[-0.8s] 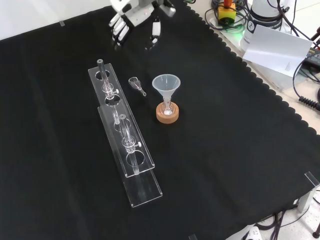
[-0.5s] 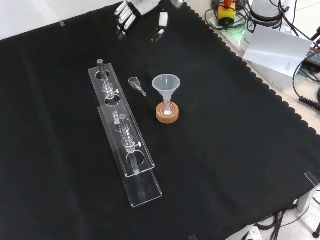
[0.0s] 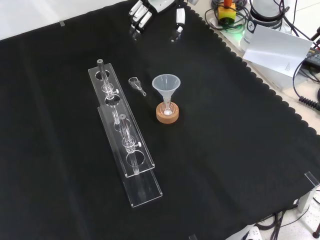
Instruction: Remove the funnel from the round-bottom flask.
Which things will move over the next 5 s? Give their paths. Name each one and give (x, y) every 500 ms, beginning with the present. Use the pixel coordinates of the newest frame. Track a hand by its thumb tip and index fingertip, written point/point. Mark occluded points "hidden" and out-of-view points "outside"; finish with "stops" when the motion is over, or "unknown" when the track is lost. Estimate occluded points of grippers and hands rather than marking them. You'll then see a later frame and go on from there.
five-fingered robot hand: (173, 40)/(136, 38) (183, 52)/(142, 52) (186, 60)/(144, 63) (188, 69)/(146, 74) (190, 77)/(147, 83) (188, 83)/(146, 89) (187, 86)/(146, 92) (186, 87)/(146, 94) (185, 88)/(146, 95) (184, 89)/(147, 96) (183, 88)/(149, 94)

